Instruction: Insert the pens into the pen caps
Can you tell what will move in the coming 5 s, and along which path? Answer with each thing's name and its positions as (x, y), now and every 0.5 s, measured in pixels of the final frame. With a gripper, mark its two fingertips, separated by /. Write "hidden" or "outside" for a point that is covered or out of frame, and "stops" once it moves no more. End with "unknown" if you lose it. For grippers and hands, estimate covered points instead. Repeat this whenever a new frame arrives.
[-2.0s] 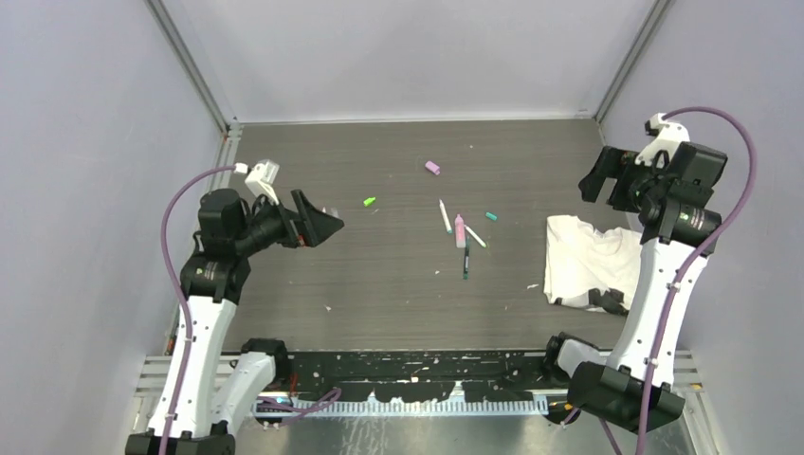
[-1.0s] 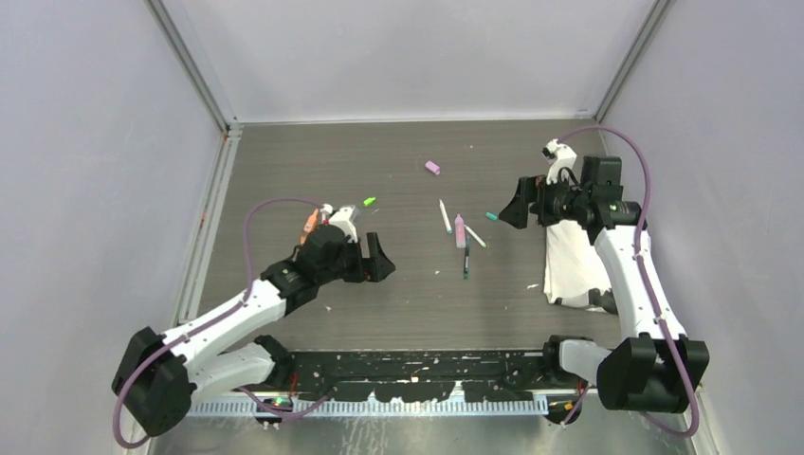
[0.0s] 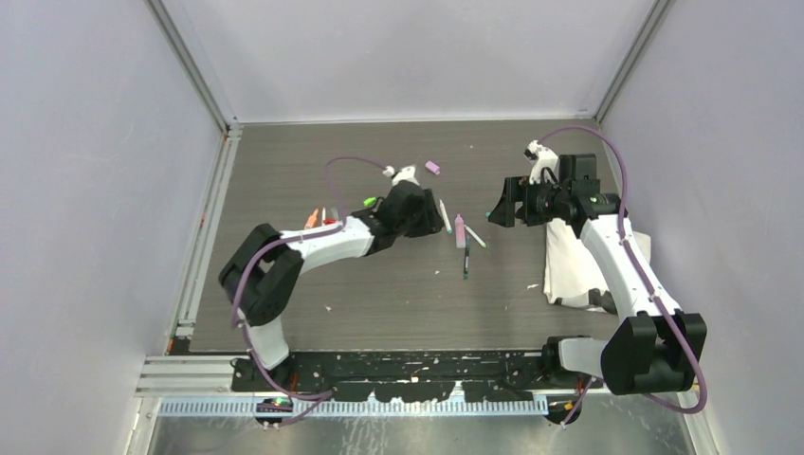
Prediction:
pink highlighter pen: (460, 231) (460, 231) (460, 231) (460, 231) (459, 231) (459, 230) hidden (443, 222) (447, 222) stops
robot's left gripper: (427, 225)/(443, 223) (454, 219)/(469, 219) (454, 222)/(467, 223) (455, 228)/(467, 230) (454, 231)/(465, 233) (456, 232)/(464, 233) (454, 201)/(462, 202) (433, 227)/(439, 225) (444, 222)/(449, 219) (452, 225)/(457, 221) (436, 234)/(452, 225)
robot's right gripper: (490, 219)/(515, 215) (492, 217)/(517, 214) (494, 217)/(520, 214) (495, 216)/(522, 214) (495, 217)/(522, 214) (495, 216)/(521, 214) (486, 218)/(509, 214) (465, 230)/(476, 227) (447, 244)/(458, 238) (449, 242)/(455, 239) (450, 245)/(453, 243)

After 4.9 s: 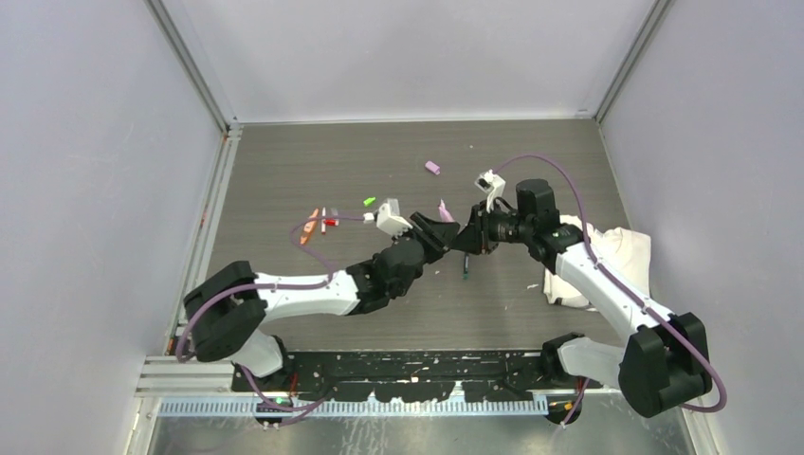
pink highlighter pen: (452, 224) (445, 235) (443, 239) (444, 241) (445, 244) (446, 247) (446, 249) (469, 232) (494, 214) stops
robot's left gripper: (445, 230)/(456, 223) (400, 249)/(421, 257) (422, 231)/(436, 244) (440, 225)/(441, 226) (446, 236)/(447, 237) (447, 236)/(448, 237) (445, 233)/(446, 235) (402, 218)/(412, 218) (406, 160)/(421, 153) (417, 181)/(434, 173) (419, 175)/(432, 162)
robot's right gripper: (451, 244)/(454, 242) (442, 254)/(443, 252) (442, 257)/(442, 255) (442, 258)/(442, 256) (442, 260)/(442, 254) (439, 263)/(439, 259) (438, 260)/(438, 258) (456, 241)/(459, 238) (486, 222)/(491, 220) stops

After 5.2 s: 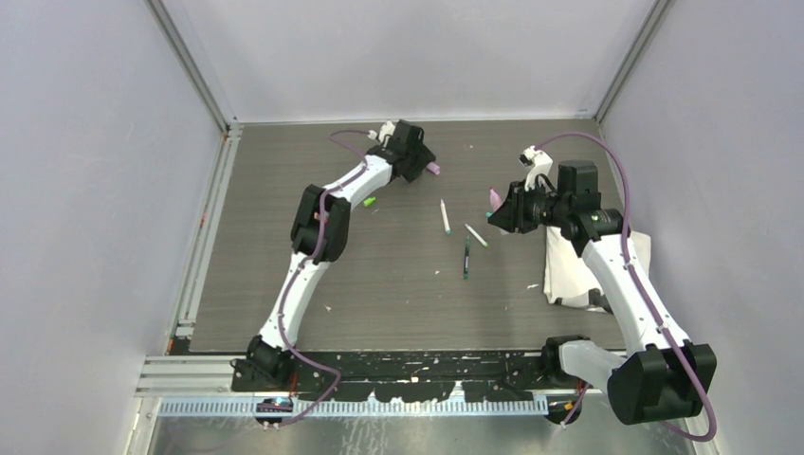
pink highlighter pen: (499, 211) (499, 211) (498, 211) (496, 212) (495, 212) (494, 212) (494, 212) (494, 212) (494, 212) (484, 224) (470, 239)
pink pen cap: (432, 167) (432, 167) (430, 173) (405, 208) (385, 239) (386, 238) (386, 238) (386, 238) (386, 238) (395, 234) (411, 228)
robot's left gripper: (421, 172)/(434, 160) (427, 171)/(433, 164) (425, 176)/(429, 171) (400, 212)/(405, 208) (371, 241)/(384, 236) (374, 226)/(398, 230) (385, 228)/(402, 234) (381, 233)/(395, 239) (382, 233)/(392, 237) (387, 231)/(393, 232) (406, 237)/(410, 236)
robot's right gripper: (490, 220)/(495, 218) (490, 220)/(495, 218) (489, 220)/(494, 218) (488, 220)/(493, 219) (486, 221)/(491, 220) (485, 222)/(490, 220) (485, 222)/(489, 220) (485, 222)/(489, 220) (484, 222)/(489, 221) (481, 225)/(485, 223) (459, 252)/(461, 249)

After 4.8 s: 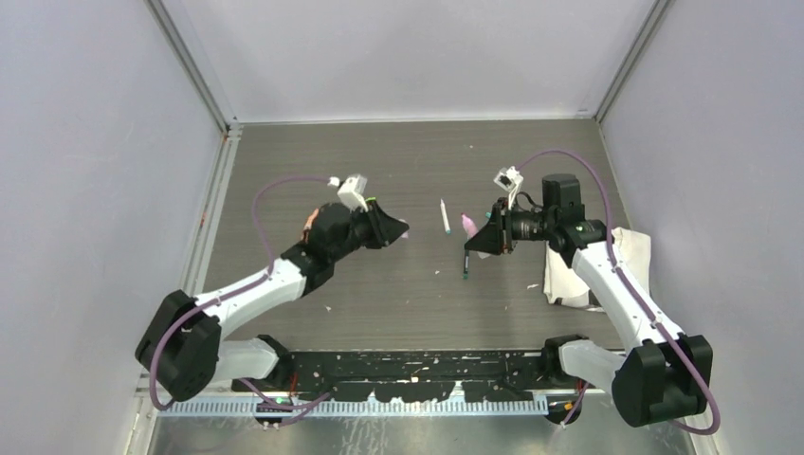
pink highlighter pen: (475, 235) (461, 247) (454, 250) (450, 252) (450, 253) (452, 254) (456, 257) (461, 261) (459, 253) (460, 249) (463, 255)
pink pen cap: (403, 231) (426, 222) (429, 227) (430, 229) (432, 230) (438, 235) (447, 244) (452, 250) (447, 235) stops
robot's left gripper: (400, 226)/(406, 226) (423, 217)/(428, 214) (422, 226)/(427, 222) (425, 225)/(430, 221) (424, 226)/(429, 221) (431, 231)/(436, 227) (440, 240)/(445, 236) (449, 245)/(455, 242) (444, 264)/(462, 259) (418, 263)/(443, 282) (437, 223)/(453, 246)
robot's right gripper: (466, 245)/(468, 242) (454, 259)/(456, 255) (449, 258)/(451, 255) (443, 263)/(446, 260) (444, 263)/(447, 259) (445, 262)/(448, 258) (449, 268)/(452, 265) (455, 274)/(458, 271) (450, 261)/(452, 258) (453, 257)/(454, 253) (455, 266)/(455, 262)

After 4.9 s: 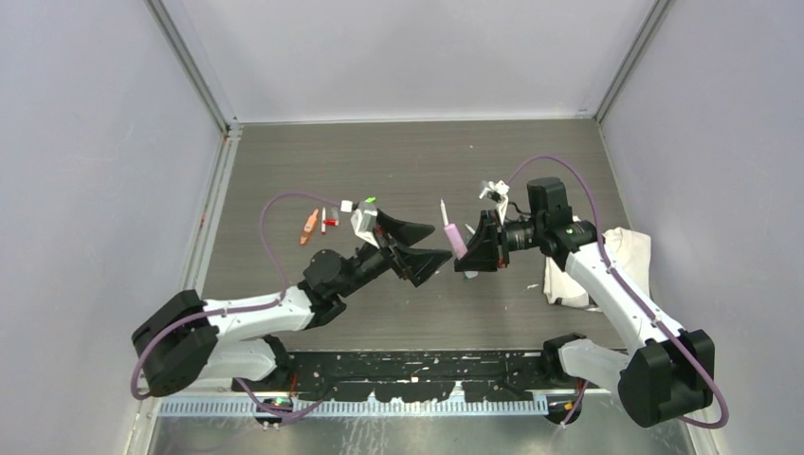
pink highlighter pen: (462, 255) (464, 255) (467, 254) (472, 258) (475, 263) (487, 237) (504, 209) (516, 204) (527, 198) stops
pink pen cap: (452, 233) (454, 233) (456, 234) (461, 240) (460, 245) (474, 218) (492, 191) hidden hidden (530, 182) (530, 182)
robot's left gripper: (433, 226)/(450, 249) (454, 216)/(462, 227) (463, 222)/(464, 225) (474, 226)/(475, 228) (466, 238)/(467, 239) (425, 217)/(442, 232) (391, 198)/(423, 220) (368, 211)/(400, 242) (363, 208)/(394, 241) (358, 205)/(390, 238) (366, 208)/(397, 240)
robot's right gripper: (455, 266)/(454, 262) (455, 266)/(455, 262) (456, 266)/(455, 262) (464, 264)/(465, 261) (466, 274)/(466, 271) (466, 257)/(468, 253) (505, 210)/(510, 209) (524, 194)/(530, 193) (526, 201)/(535, 201) (537, 189)/(558, 190) (512, 205)/(530, 195)

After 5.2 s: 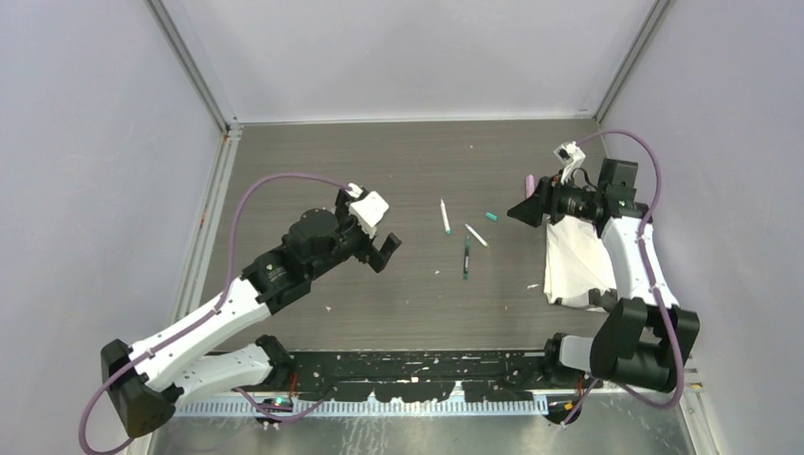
thin dark green pen: (466, 259) (466, 259) (466, 259) (466, 259) (465, 259) (466, 261) (467, 253) (463, 239) (452, 240) stops
robot's left gripper: (370, 210)/(401, 241) (370, 215)/(398, 243) (363, 210)/(392, 237) (363, 209)/(392, 237) (362, 208)/(391, 236) (362, 208)/(391, 236) (363, 208)/(391, 236) (369, 213)/(399, 239) (403, 247)/(425, 251) (431, 222)/(441, 222) (444, 221)/(446, 220)
robot's right gripper: (507, 212)/(522, 204) (469, 234)/(482, 227) (469, 248)/(485, 245) (462, 259)/(474, 255) (466, 260)/(470, 258) (467, 260)/(470, 259) (466, 256)/(469, 255) (462, 242)/(464, 240) (451, 242)/(452, 241) stops

